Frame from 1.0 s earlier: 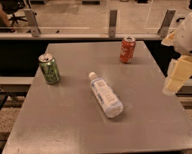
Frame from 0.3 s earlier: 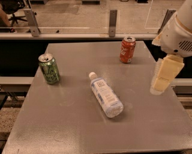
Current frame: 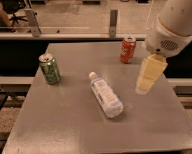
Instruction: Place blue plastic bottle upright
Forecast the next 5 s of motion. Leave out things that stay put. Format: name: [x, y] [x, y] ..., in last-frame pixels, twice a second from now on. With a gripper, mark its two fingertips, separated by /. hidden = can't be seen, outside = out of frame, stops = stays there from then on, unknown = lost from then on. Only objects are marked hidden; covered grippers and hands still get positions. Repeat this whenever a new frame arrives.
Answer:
clear plastic bottle with blue and white label: [106, 95] [106, 95] [106, 95] [106, 95] [106, 95] [106, 95] [106, 96] [107, 96] [109, 93] [110, 84] [111, 76]
robot gripper with yellow fingers: [140, 92]/[143, 45] [121, 94]/[130, 49] [107, 94]/[124, 54] [97, 93]/[122, 59] [86, 93]/[120, 63] [83, 96]/[117, 68] [87, 96]/[111, 76] [92, 94]/[106, 81] [94, 91]/[105, 78] [94, 84]/[102, 71] [96, 77]/[102, 62]

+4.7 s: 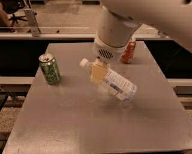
clear plastic bottle with blue and white label: [110, 81] [111, 74] [114, 70] [118, 68] [123, 66] [123, 65] [124, 65] [123, 66] [123, 67] [122, 71] [121, 73]
robot gripper with yellow fingers: [95, 82]/[101, 67] [97, 75]/[102, 59] [101, 72]/[105, 54] [107, 70]/[111, 51] [115, 69]/[120, 49] [118, 69]/[124, 48] [119, 69]/[127, 48] [120, 70]/[128, 50] [121, 71]/[129, 52] [119, 73]/[127, 55] [118, 75]/[126, 57]

